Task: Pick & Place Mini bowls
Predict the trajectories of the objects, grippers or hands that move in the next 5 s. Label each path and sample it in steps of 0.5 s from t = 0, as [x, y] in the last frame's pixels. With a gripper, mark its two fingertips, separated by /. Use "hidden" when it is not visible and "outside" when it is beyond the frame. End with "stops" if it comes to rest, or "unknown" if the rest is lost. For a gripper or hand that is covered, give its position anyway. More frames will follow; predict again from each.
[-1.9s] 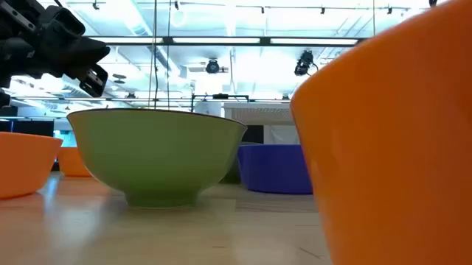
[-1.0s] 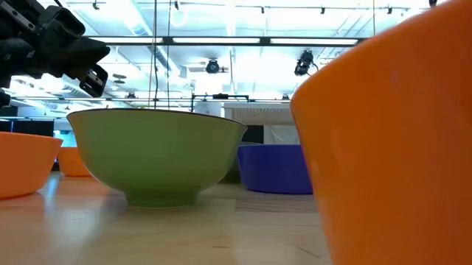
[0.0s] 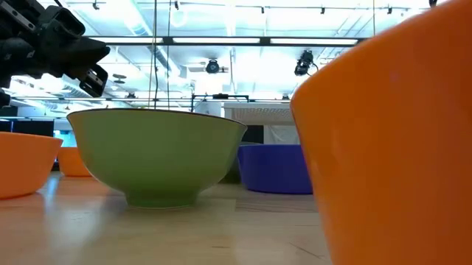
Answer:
robot's left gripper: [107, 51]/[104, 47] [107, 51]/[104, 47] [110, 53]/[107, 49] outside [118, 8]/[116, 4] [119, 9]/[117, 6] [122, 15]/[120, 12] stops
robot's right gripper: [384, 59]/[381, 59] [384, 59]/[381, 59] [383, 55]/[381, 55] [372, 47]/[371, 47] [375, 20]/[376, 17] outside outside outside [368, 76]/[350, 89] [362, 155]/[342, 155] [349, 168]/[346, 167]

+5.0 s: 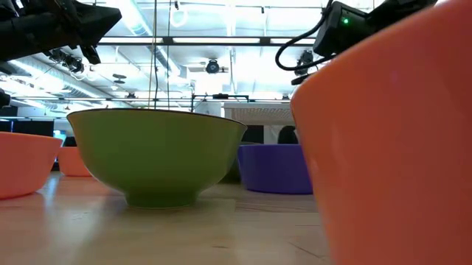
purple plastic bowl: hidden [299, 44] [263, 65] [253, 91] [254, 100] stops
green ceramic bowl: [157, 155] [157, 155] [157, 155] [157, 155] [157, 155] [157, 155] [157, 155] [157, 155] [157, 155] [157, 155] [161, 121]
robot's left gripper: [122, 15]/[121, 12] [122, 15]/[121, 12] [122, 16]/[121, 14] [122, 16]/[121, 14] [122, 16]/[121, 14] [122, 16]/[121, 14] [122, 16]/[121, 14] [121, 13]/[120, 10] [125, 21]/[124, 18] [128, 25]/[126, 22] [128, 26]/[126, 22]
robot's right gripper: [349, 168]/[346, 167] [327, 55]/[327, 55] [255, 47]/[255, 47] [251, 92]/[251, 92] [251, 96]/[251, 96] [248, 95]/[248, 95] [248, 63]/[248, 64] outside outside/[214, 7] [236, 141]/[194, 128] [208, 130]/[206, 129]

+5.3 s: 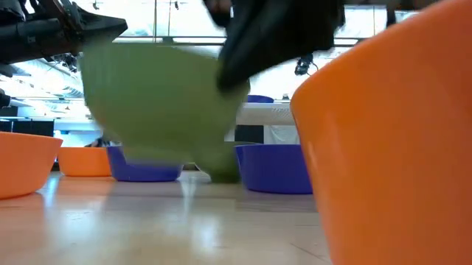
green ceramic bowl: [164, 100] [250, 21] [306, 67] hidden hidden hidden hidden hidden hidden hidden hidden
robot's right gripper: [211, 69]/[210, 69] outside [317, 62]/[317, 62] [325, 93]/[325, 92] [324, 96]/[324, 96] [322, 96]/[321, 95] [321, 98]/[321, 97] [323, 89]/[323, 84] [328, 17]/[322, 24] outside outside

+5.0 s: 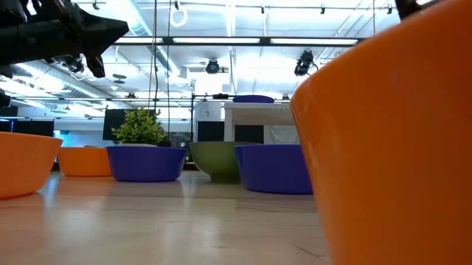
orange plastic bowl: [413, 147] [413, 147] [384, 58] [308, 9] [282, 57] [292, 90] [295, 95] stops
robot's left gripper: [129, 29]/[128, 25] [129, 29]/[128, 25] [128, 27]/[127, 24] [128, 27]/[126, 24] [127, 27]/[126, 23] [128, 28]/[127, 24] [128, 28]/[127, 25] [128, 28]/[127, 25] [124, 18]/[122, 16] [142, 41]/[142, 41] outside
robot's right gripper: outside outside outside outside [286, 56]/[286, 56] [293, 82]/[293, 82] [295, 84]/[295, 85] [297, 56]/[297, 60] outside outside/[397, 12] outside/[400, 9]

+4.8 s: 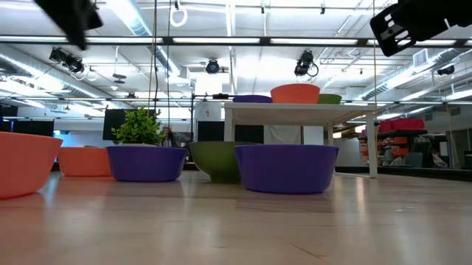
green ceramic bowl: hidden hidden hidden hidden [98, 71] [252, 57] [275, 52] [294, 52] [341, 68] [335, 26] [325, 57]
robot's left gripper: [79, 50]/[78, 49] outside outside outside [80, 29]/[79, 28] [224, 49]/[223, 48] [241, 42]/[240, 42] [257, 38]/[252, 38] [238, 6]/[221, 0] [226, 64]/[226, 57] [229, 55]/[230, 43]
robot's right gripper: outside/[399, 10] outside/[400, 9] outside/[399, 6] outside/[399, 6] outside outside [346, 8]/[300, 21] [347, 13]/[344, 14] [408, 25]/[407, 25] outside [322, 47]/[322, 47]

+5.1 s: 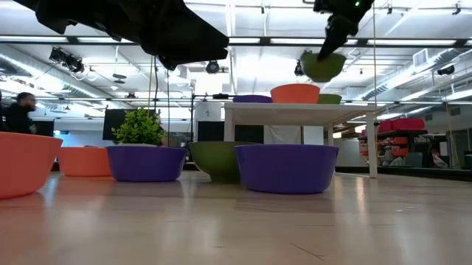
green ceramic bowl: [323, 66] [322, 76] [321, 86] [319, 96] stops
robot's right gripper: [320, 58]/[320, 58] [315, 80]/[315, 80] [316, 83]/[316, 83] [314, 91]/[314, 91] [316, 91]/[317, 91] [319, 77]/[319, 77] [316, 84]/[316, 84] [301, 76]/[301, 76] [297, 89]/[297, 89] [299, 89]/[299, 89] [301, 79]/[301, 79]

